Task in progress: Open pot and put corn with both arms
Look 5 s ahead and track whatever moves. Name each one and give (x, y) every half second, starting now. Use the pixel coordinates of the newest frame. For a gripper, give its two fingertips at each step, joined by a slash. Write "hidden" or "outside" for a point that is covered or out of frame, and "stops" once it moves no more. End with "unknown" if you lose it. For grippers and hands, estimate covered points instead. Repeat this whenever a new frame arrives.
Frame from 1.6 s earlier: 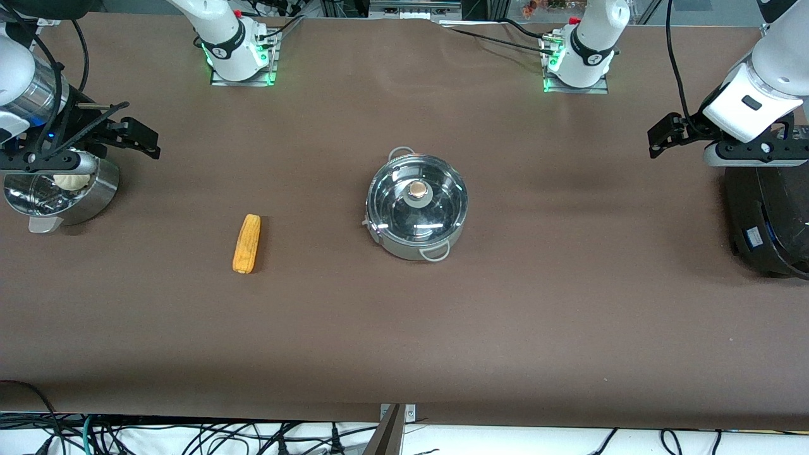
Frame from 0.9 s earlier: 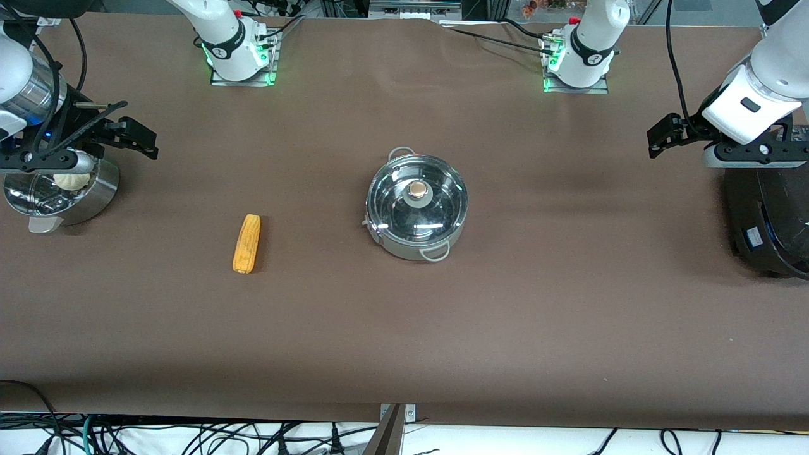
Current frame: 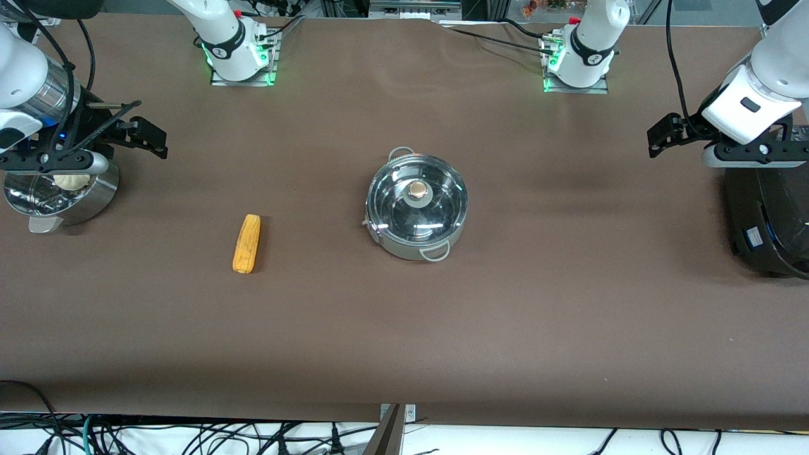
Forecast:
glass pot lid with knob: (417, 198) (417, 198) (417, 198) (417, 198) (417, 198) (417, 198) (417, 198) (417, 198) (417, 198) (421, 196) (453, 193)
robot's left gripper: (652, 153)/(704, 153) (652, 152)/(703, 152) (634, 145)/(685, 148) (551, 124)/(598, 128) (466, 144)/(511, 139) (404, 171)/(444, 163) (400, 198)/(438, 191) (394, 190)/(431, 187) (397, 190)/(428, 189) (408, 190)/(427, 188) (426, 164)/(447, 162)
robot's right gripper: (114, 155)/(163, 154) (115, 155)/(164, 154) (115, 155)/(164, 154) (116, 155)/(165, 155) (109, 155)/(158, 155) (109, 160)/(157, 160) (128, 175)/(172, 175) (158, 203)/(198, 202) (191, 227)/(229, 226) (211, 248)/(245, 248) (222, 255)/(254, 254)

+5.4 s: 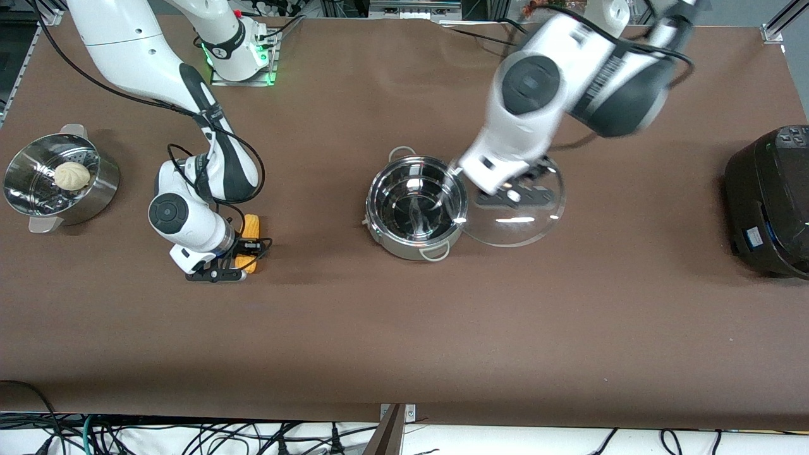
yellow corn cob: (247, 243) (247, 243) (295, 229) (344, 215) (393, 201) (421, 201) (422, 208) (420, 214) stops
glass pot lid with knob: (509, 197) (583, 217) (591, 225) (600, 233) (608, 241) stops
robot's left gripper: (490, 179)/(513, 179) (581, 207)/(604, 212) (629, 237)/(648, 245) (614, 231)/(631, 240) (609, 231)/(625, 239) (606, 228)/(638, 244) (608, 209)/(647, 223) (645, 157)/(694, 169) (674, 132)/(729, 143) (661, 141)/(714, 140) (650, 138)/(702, 140)
robot's right gripper: (234, 255)/(259, 255) (242, 255)/(253, 255) (237, 241)/(247, 240) (307, 214)/(318, 214) (381, 193)/(391, 194) (415, 200)/(425, 202) (411, 207)/(429, 211) (391, 211)/(426, 220) (335, 217)/(375, 224) (249, 199)/(295, 202) (163, 163)/(212, 161)

